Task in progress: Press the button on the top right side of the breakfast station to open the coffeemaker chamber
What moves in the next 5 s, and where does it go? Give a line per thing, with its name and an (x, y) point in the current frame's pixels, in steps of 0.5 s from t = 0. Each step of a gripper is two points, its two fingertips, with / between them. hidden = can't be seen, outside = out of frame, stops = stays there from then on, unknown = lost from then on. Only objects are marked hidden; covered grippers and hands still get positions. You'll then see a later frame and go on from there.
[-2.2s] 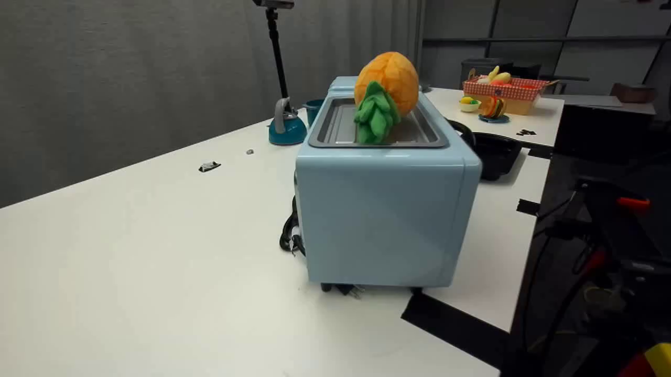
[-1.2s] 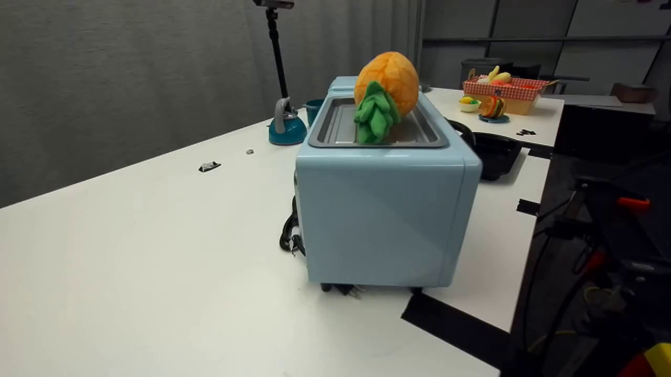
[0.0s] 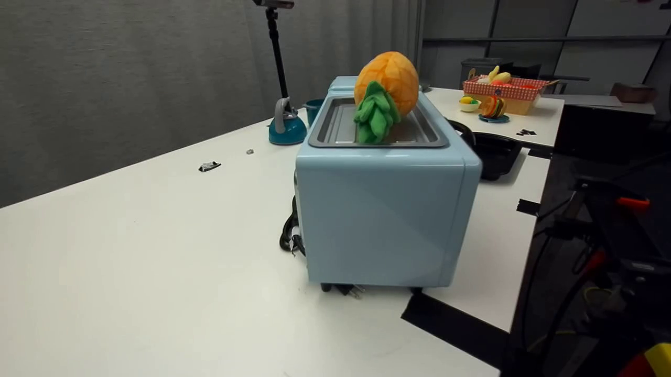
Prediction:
gripper: outside outside outside outside outside outside (390, 12)/(359, 11) (381, 31)/(349, 34) (378, 51)/(353, 55) (372, 64)/(365, 66) (370, 73)/(370, 73)

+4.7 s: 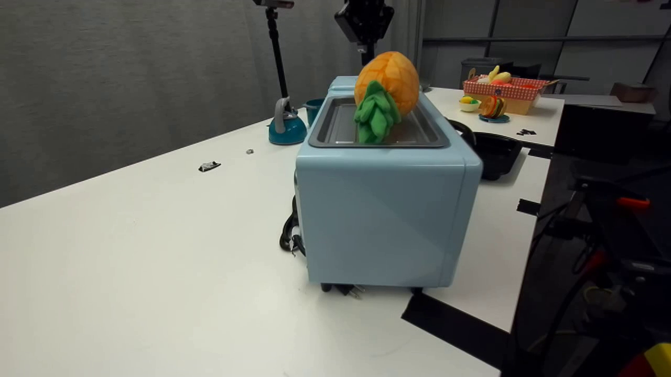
gripper: (369, 67)/(369, 67) (371, 76)/(370, 76) (368, 82)/(368, 82) (368, 82)/(367, 82) (368, 83)/(368, 83) (368, 83)/(368, 83) (368, 82)/(368, 83) (368, 83)/(368, 83) (375, 82)/(375, 83) (388, 82)/(388, 83) (400, 80)/(400, 80)

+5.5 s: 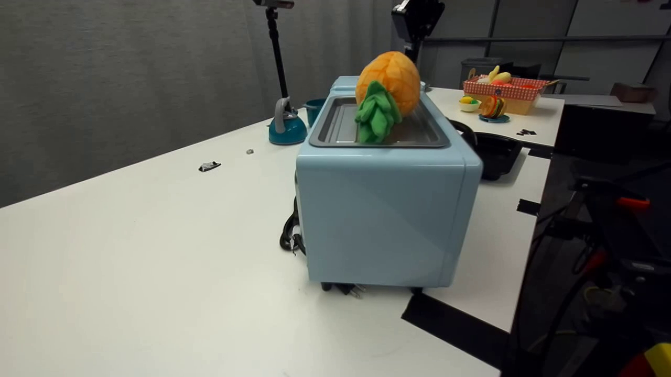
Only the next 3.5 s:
gripper: (410, 63)/(410, 63) (427, 46)/(418, 49) (440, 33)/(417, 39) (443, 28)/(418, 35) stops

